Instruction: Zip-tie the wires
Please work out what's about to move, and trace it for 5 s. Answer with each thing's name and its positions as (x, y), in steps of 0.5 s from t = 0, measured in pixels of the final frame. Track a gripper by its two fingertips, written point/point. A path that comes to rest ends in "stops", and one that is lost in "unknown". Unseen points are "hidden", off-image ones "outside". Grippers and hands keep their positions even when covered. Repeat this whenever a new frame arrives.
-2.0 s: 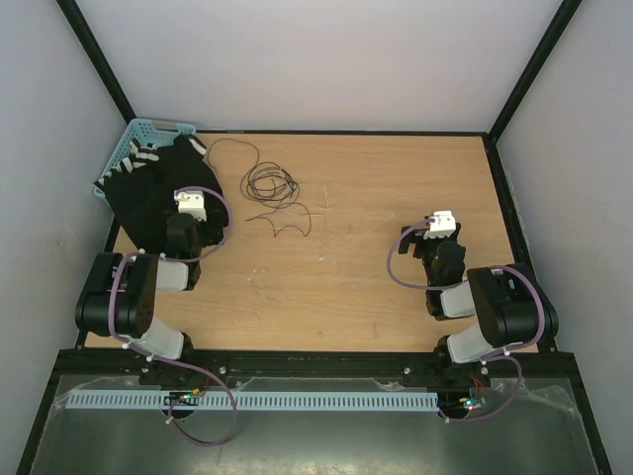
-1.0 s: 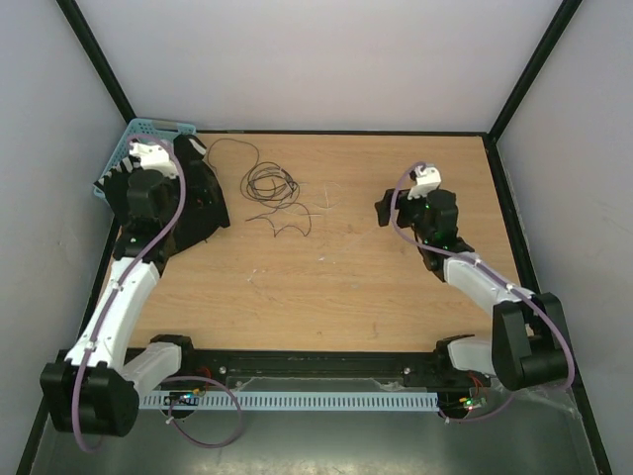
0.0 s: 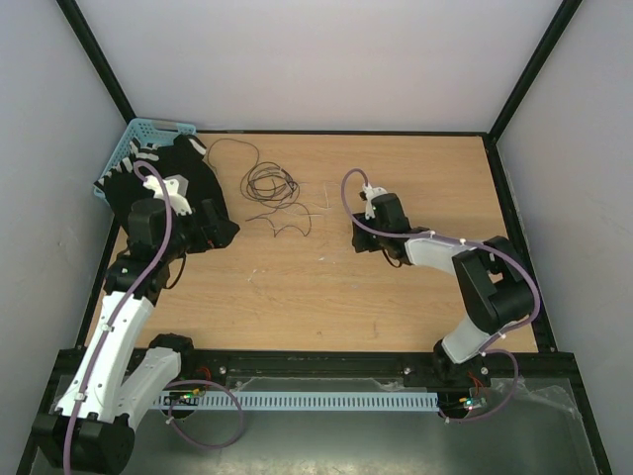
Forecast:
dark purple wire: (281, 210) (281, 210) (281, 210) (281, 210) (281, 209) (281, 195) (284, 136) (291, 125) (304, 132) (318, 138) (323, 135)
white wire: (301, 196) (301, 196) (301, 196) (301, 196) (301, 196) (302, 194) (309, 187) (311, 195) (312, 200) (313, 206) (313, 206)
white zip tie: (326, 198) (326, 198) (329, 197) (338, 195) (344, 193) stops
robot's left gripper: (206, 230)/(237, 226) (206, 232)/(236, 227) (212, 236)/(242, 232) (214, 238)/(244, 234) (216, 240)/(245, 236) (214, 236)/(243, 234) (206, 212)/(237, 214) (217, 210)/(245, 215) (278, 201)/(303, 216) (252, 195)/(282, 210) (285, 231)/(307, 252)
robot's right gripper: (353, 242)/(369, 238) (346, 231)/(360, 228) (339, 194)/(349, 193) (317, 199)/(335, 190) (290, 234)/(304, 221) (296, 213)/(296, 213) (290, 86)/(290, 86) (304, 44)/(304, 44) (328, 51)/(328, 51) (344, 64)/(344, 64) (351, 63)/(351, 63)

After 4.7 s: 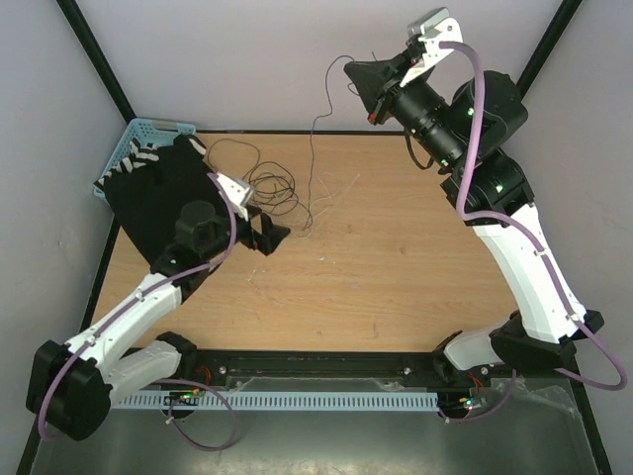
dark purple wire: (319, 137) (326, 133) (332, 130) (319, 123) (289, 126) (290, 190) (317, 237) (332, 243) (335, 245) stops
robot's left gripper: (264, 210)/(290, 229) (291, 227)/(314, 247) (309, 230)/(311, 232) (277, 174)/(277, 174) (216, 158)/(217, 158) (201, 233)/(202, 233) (229, 269)/(229, 269) (246, 270)/(247, 270) (260, 267)/(260, 268) (253, 262)/(272, 268) (238, 240)/(273, 246)
robot's right gripper: (350, 63)/(350, 63) (353, 64)/(353, 64) (366, 72)/(366, 72) (385, 89)/(385, 89) (361, 98)/(361, 98) (362, 185)/(362, 185) (400, 237)/(400, 237) (421, 246)/(421, 246) (434, 255)/(435, 255) (409, 247)/(437, 250) (389, 231)/(417, 231)

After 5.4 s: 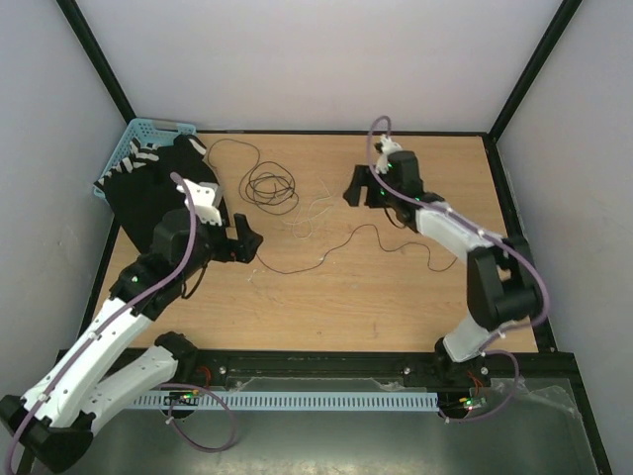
white wire: (313, 206) (313, 206) (313, 206) (339, 147) (343, 141) (364, 160) (352, 186) (360, 189) (359, 191) (356, 195) (369, 190)
robot's left gripper: (226, 230)/(260, 236) (226, 242)/(259, 248) (223, 243)/(257, 248) (216, 214)/(252, 221) (234, 195)/(267, 208) (252, 188)/(277, 206) (291, 196)/(313, 214) (321, 207)/(340, 227) (337, 214)/(357, 234) (357, 229)/(364, 237) (357, 232)/(360, 236)
robot's right gripper: (345, 195)/(369, 194) (314, 178)/(332, 174) (320, 181)/(320, 181) (328, 95)/(328, 95) (361, 28)/(361, 28) (373, 86)/(373, 86) (378, 100)/(378, 100) (374, 106)/(374, 106) (379, 108)/(379, 108) stops

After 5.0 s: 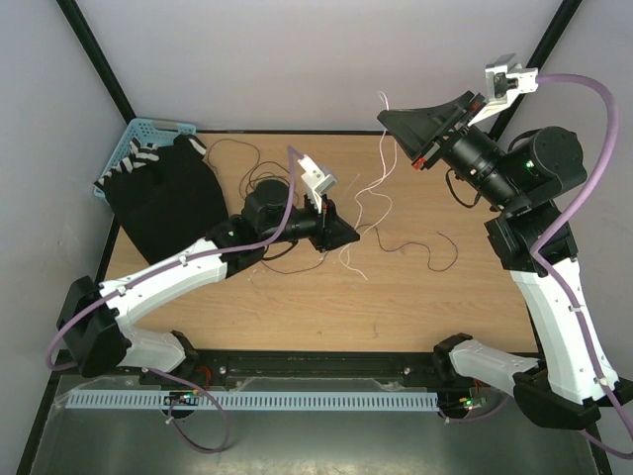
white wire: (370, 190) (358, 200) (338, 213) (319, 222) (326, 214) (322, 221) (320, 243) (309, 243) (296, 246) (284, 247) (277, 247)
robot's left gripper: (357, 232)/(360, 236) (356, 231)/(356, 231) (324, 200)/(324, 201) (318, 178)/(318, 178) (322, 165)/(322, 165) (323, 167)/(323, 167) (321, 171)/(322, 172) (284, 155)/(285, 155) (258, 182)/(258, 182) (247, 191)/(248, 191) (238, 195)/(239, 195)
robot's right gripper: (383, 111)/(383, 111) (382, 115)/(382, 115) (398, 156)/(398, 156) (365, 186)/(392, 175) (353, 217)/(369, 198) (356, 214)/(373, 194) (353, 216)/(370, 196) (355, 249)/(373, 234) (329, 286)/(343, 267) (271, 305)/(286, 280) (252, 303)/(265, 277)

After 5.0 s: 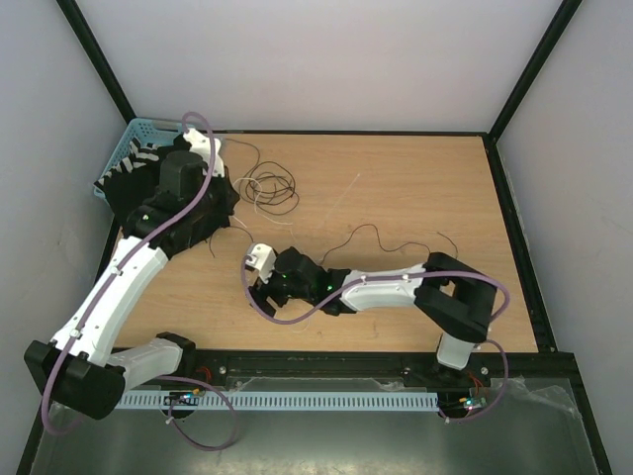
white wire: (277, 247) (276, 247) (305, 236) (334, 233) (343, 245) (340, 251) (335, 253) stops
robot's left gripper: (238, 196)/(239, 196) (234, 196)/(235, 196) (233, 200)/(233, 200) (231, 230)/(231, 230) (226, 245)/(226, 245) (222, 256)/(222, 256) (219, 258)/(228, 257) (205, 250)/(235, 244) (202, 217)/(235, 212) (209, 220)/(239, 221) (211, 222)/(241, 223)
robot's right gripper: (251, 303)/(264, 278) (249, 292)/(253, 285) (318, 227)/(318, 227) (460, 185)/(460, 185) (494, 208)/(494, 208) (477, 223)/(477, 223) (460, 220)/(477, 227) (436, 197)/(464, 206) (348, 191)/(371, 192) (282, 183)/(301, 185) (280, 189)/(297, 192)

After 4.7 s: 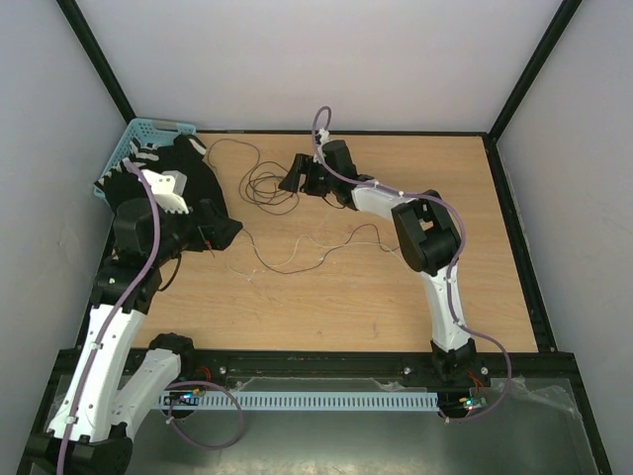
black wire: (269, 184) (269, 184) (268, 175) (277, 93) (306, 106) (296, 92) (310, 104) (325, 135) (325, 147) (331, 153) (340, 164)
grey-brown wire: (271, 192) (271, 192) (271, 191) (256, 135) (290, 181) (334, 198) (349, 199) stops
robot's left gripper: (209, 221)/(240, 223) (211, 222)/(241, 223) (210, 222)/(240, 224) (208, 221)/(239, 222) (212, 207)/(243, 208) (243, 208)/(268, 209) (245, 202)/(269, 202) (250, 178)/(274, 195) (279, 174)/(303, 206) (296, 163)/(318, 191) (310, 171)/(311, 172)
robot's right gripper: (281, 186)/(300, 188) (279, 193)/(291, 195) (280, 177)/(280, 177) (284, 57)/(284, 57) (317, 43)/(317, 43) (320, 53)/(320, 53) (340, 69)/(340, 69) (349, 106)/(349, 106) (360, 114)/(360, 114) (360, 120)/(360, 120) (368, 130)/(368, 130)

